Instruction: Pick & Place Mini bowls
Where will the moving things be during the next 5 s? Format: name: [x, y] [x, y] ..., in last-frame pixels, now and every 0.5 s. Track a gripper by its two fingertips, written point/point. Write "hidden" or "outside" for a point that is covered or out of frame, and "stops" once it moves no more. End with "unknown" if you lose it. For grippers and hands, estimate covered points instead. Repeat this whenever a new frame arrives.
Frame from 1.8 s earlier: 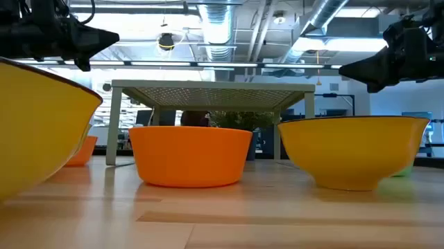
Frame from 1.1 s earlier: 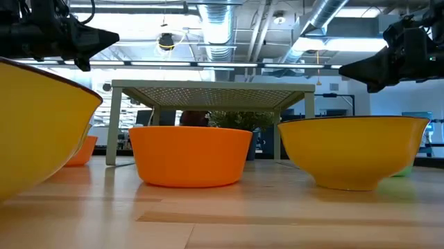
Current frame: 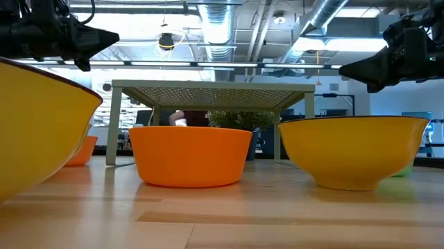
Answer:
robot's left gripper: [118, 38]/[118, 38] [118, 38]/[118, 37] [118, 38]/[118, 37] [118, 38]/[118, 37] [118, 38]/[118, 37] [118, 38]/[118, 37] [115, 26]/[115, 26] [107, 10]/[105, 8] outside outside outside
robot's right gripper: [339, 71]/[339, 72] [339, 71]/[339, 72] [339, 71]/[339, 72] [339, 71]/[339, 72] [339, 71]/[339, 72] [339, 71]/[339, 72] [339, 65]/[339, 67] [342, 49]/[341, 50] [341, 29]/[337, 35] [340, 67]/[338, 73] [349, 121]/[351, 123]

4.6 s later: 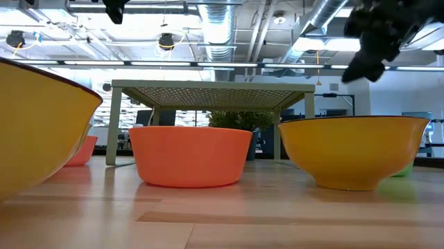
orange plastic bowl: hidden hidden hidden hidden hidden hidden hidden hidden [318, 84] [294, 79] [275, 75]
robot's left gripper: outside outside outside outside outside outside outside outside [156, 1]/outside [159, 4]/outside [159, 3]/outside
robot's right gripper: [343, 79]/[341, 84] [348, 128]/[351, 129] [355, 147]/[357, 147] [351, 137]/[353, 137] [353, 138]/[354, 139] [352, 138]/[354, 139] [360, 158]/[361, 157] [355, 136]/[355, 136] [291, 57]/[291, 57] [282, 80]/[282, 80] [276, 75]/[275, 75]

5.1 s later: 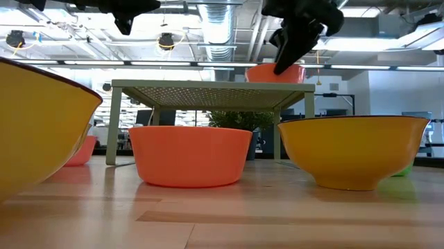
yellow bowl with dark rim: [353, 151] [353, 151] [353, 151] [353, 151] [353, 151] [353, 151] [353, 151] [353, 151] [350, 151] [343, 134] [360, 140]
robot's left gripper: [159, 3]/outside [159, 4]/outside outside outside outside stops
robot's right gripper: [274, 74]/[273, 74] [275, 32]/[269, 36] [311, 17]/[299, 26] [325, 72]/[315, 78] [325, 123]/[316, 127] [330, 122]/[321, 125] [346, 87]/[340, 95] [420, 67]/[390, 82] [406, 129]/[379, 132] [398, 132]/[393, 133] outside

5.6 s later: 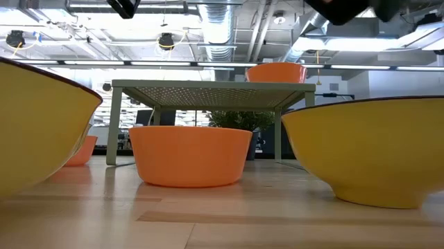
yellow bowl with dark rim: [377, 149] [374, 149] [361, 129] [309, 68] [228, 15] [215, 52] [217, 67] stops
robot's right gripper: outside/[398, 13] outside/[441, 145] [439, 131]/[429, 131] [398, 3]/[396, 4] [241, 2]/[241, 2] [222, 50]/[222, 50] [225, 65]/[225, 65] [228, 66]/[227, 66] [227, 63]/[223, 62] outside outside

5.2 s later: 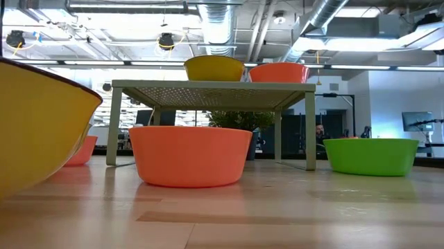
green plastic bowl: hidden hidden hidden hidden hidden hidden hidden hidden hidden [137, 10] [141, 23]
robot's left gripper: outside outside outside outside outside outside outside outside outside [111, 33]/[111, 33] [112, 66]/[112, 66]
robot's right gripper: outside outside outside outside/[314, 4] outside/[309, 8] outside/[310, 9] [327, 0]/[311, 12] [329, 5]/[314, 16] stops

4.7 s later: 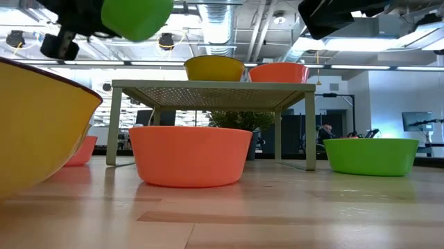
green plastic bowl: [137, 10] [143, 33] [146, 0] [145, 50] [149, 65] [153, 71] [153, 71] [153, 72] [153, 72] [156, 73] [160, 75]
robot's left gripper: [120, 38]/[120, 38] [123, 53]/[123, 53] [144, 6]/[144, 6] [135, 55]/[135, 55] [141, 80]/[142, 80] [146, 84]/[147, 82] [159, 81]/[161, 79] [155, 59]/[156, 56] [104, 72]/[104, 72] [126, 80]/[126, 80] [131, 76]/[131, 76]

